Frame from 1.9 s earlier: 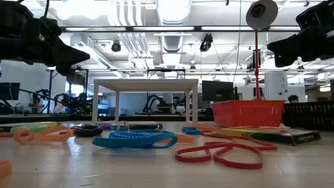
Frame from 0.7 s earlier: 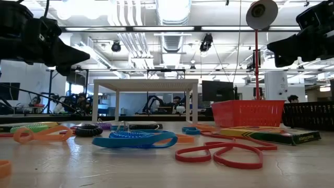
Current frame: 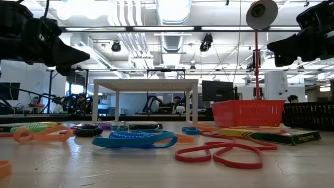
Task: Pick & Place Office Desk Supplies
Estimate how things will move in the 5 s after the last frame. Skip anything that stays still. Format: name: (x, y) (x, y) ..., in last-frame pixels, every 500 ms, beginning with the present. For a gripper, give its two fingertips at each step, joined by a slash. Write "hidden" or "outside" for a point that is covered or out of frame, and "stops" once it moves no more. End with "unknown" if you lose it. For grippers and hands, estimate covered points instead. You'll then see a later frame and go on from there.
red plastic basket: (248, 114) (248, 114) (248, 114) (248, 114) (248, 114) (252, 109) (191, 68) (166, 67) (168, 71) stops
robot's right gripper: (268, 47)/(268, 47) (267, 36)/(267, 36) (248, 61)/(247, 65) (232, 90)/(230, 91) (225, 106)/(222, 106) (241, 99)/(241, 99) (200, 55)/(200, 56) (178, 60)/(178, 60) (183, 71)/(183, 72) (182, 58)/(184, 62) (183, 61)/(179, 62)

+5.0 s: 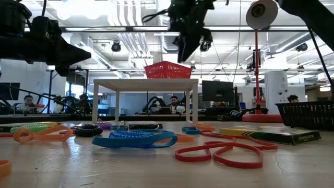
black plastic basket: (313, 116) (313, 116) (313, 116) (313, 116) (313, 116) (313, 116) (313, 116) (312, 116) (279, 90) (194, 55) (166, 60)
robot's left gripper: (91, 55)/(91, 55) (91, 54)/(91, 53) (91, 54)/(91, 53) (91, 54)/(91, 53) (91, 54)/(91, 53) (91, 54)/(91, 53) (91, 54)/(91, 53) (91, 54)/(91, 53) (92, 51)/(91, 50) (91, 41)/(91, 40) (92, 43)/(92, 42)
robot's right gripper: (183, 61)/(179, 62) (179, 71)/(178, 71) (169, 70)/(169, 70) (170, 71)/(170, 71) (168, 65)/(169, 66) (197, 50)/(198, 53) (284, 78)/(288, 79) (329, 108)/outside (297, 87)/(297, 87) (193, 31)/(193, 32) (176, 62)/(176, 62)

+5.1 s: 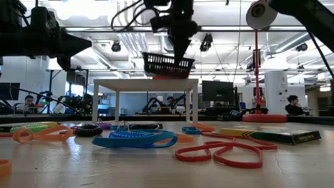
yellow plastic basket: hidden hidden hidden hidden hidden hidden hidden (239, 80) (263, 95) (281, 110) (284, 114)
robot's left gripper: (92, 45)/(92, 44) (92, 45)/(92, 44) (92, 46)/(91, 45) (92, 46)/(91, 45) (92, 47)/(91, 46) (91, 46)/(91, 45) (91, 46)/(91, 45) (93, 48)/(92, 46) (98, 60)/(98, 59) stops
robot's right gripper: (178, 65)/(178, 65) (180, 67)/(180, 67) (179, 63)/(179, 63) (195, 38)/(194, 40) outside outside outside (257, 58)/(257, 58) (246, 79)/(246, 79) (264, 94)/(266, 95) (286, 55)/(281, 65)

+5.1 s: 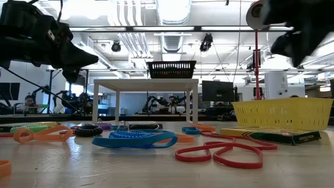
yellow plastic basket: (284, 114) (284, 114) (252, 69) (143, 25) (116, 32) (122, 48) (128, 64) (131, 70) stops
robot's left gripper: (98, 61)/(98, 60) (101, 56)/(101, 55) (101, 55)/(101, 54) (99, 63)/(99, 62) (96, 76)/(96, 75) (101, 58)/(101, 57) (102, 51)/(102, 50) (90, 55)/(90, 55) (103, 69)/(103, 69) (118, 74)/(118, 74) (119, 71)/(119, 71)
robot's right gripper: (312, 56)/(299, 67) (326, 113)/(313, 111) (258, 39)/(258, 40) outside (119, 36)/(119, 36) (125, 54)/(125, 54) (125, 59)/(128, 59) (147, 39)/(149, 39) (201, 48)/(202, 48) (214, 66)/(215, 66) (207, 77)/(208, 77)

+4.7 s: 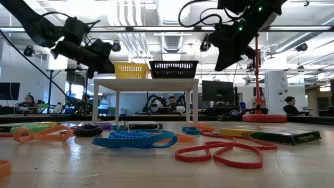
black plastic basket: (174, 69) (171, 69) (169, 69) (167, 69) stops
robot's left gripper: (121, 72)/(121, 72) (112, 71)/(112, 71) (109, 74)/(109, 74) (108, 76)/(108, 76) (108, 78)/(108, 78) (108, 78)/(108, 78) (105, 81)/(105, 81) stops
robot's right gripper: (216, 71)/(217, 72) (203, 75)/(204, 75) (188, 77)/(189, 78) (194, 72)/(195, 72) (183, 78)/(184, 78) (188, 70)/(189, 71) (192, 75)/(193, 75) (191, 74)/(192, 75) (195, 67)/(197, 67) (171, 58)/(172, 58) (153, 60)/(153, 60)

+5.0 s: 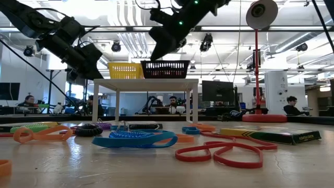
red rubber band: (208, 129) (208, 129) (208, 129) (208, 129) (208, 129) (201, 106) (180, 42) (168, 43) hidden hidden hidden
robot's left gripper: (105, 82)/(105, 82) (103, 85)/(103, 85) (105, 84)/(105, 84) (101, 85)/(101, 85) (97, 79)/(97, 79) (97, 80)/(97, 80) (97, 80)/(97, 80) (101, 75)/(101, 75) (102, 74)/(102, 74) (110, 60)/(110, 60) (98, 23)/(98, 23)
robot's right gripper: (152, 59)/(153, 59) (163, 44)/(164, 44) (213, 100)/(214, 101) (209, 119)/(213, 121) (211, 133)/(212, 132) (217, 124)/(217, 124) (179, 22)/(179, 22) (170, 48)/(170, 48) (169, 59)/(172, 59) (168, 33)/(171, 33) (199, 45)/(201, 50)

